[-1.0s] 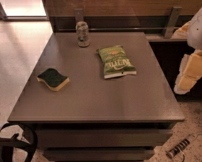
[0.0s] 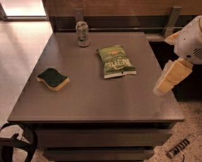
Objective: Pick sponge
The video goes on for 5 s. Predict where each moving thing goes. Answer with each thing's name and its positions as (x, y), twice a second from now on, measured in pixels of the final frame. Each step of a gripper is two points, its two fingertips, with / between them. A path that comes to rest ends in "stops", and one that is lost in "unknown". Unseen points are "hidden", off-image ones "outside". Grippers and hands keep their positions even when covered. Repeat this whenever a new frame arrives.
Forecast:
robot gripper: (157, 92)/(165, 40) (133, 92)/(148, 45) (114, 90)/(131, 46) (108, 91)/(125, 48) (93, 93)/(111, 53) (78, 93)/(97, 56) (65, 94)/(87, 59) (56, 96)/(80, 63) (50, 99)/(75, 67) (49, 92)/(68, 70) (50, 87)/(65, 71)

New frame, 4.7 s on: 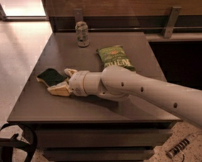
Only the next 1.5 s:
green and yellow sponge: (52, 79) (54, 77) (54, 76) (51, 72)
robot gripper: (49, 90)/(66, 71) (51, 86)/(64, 71) (52, 84)/(63, 72) (48, 81)/(61, 67)

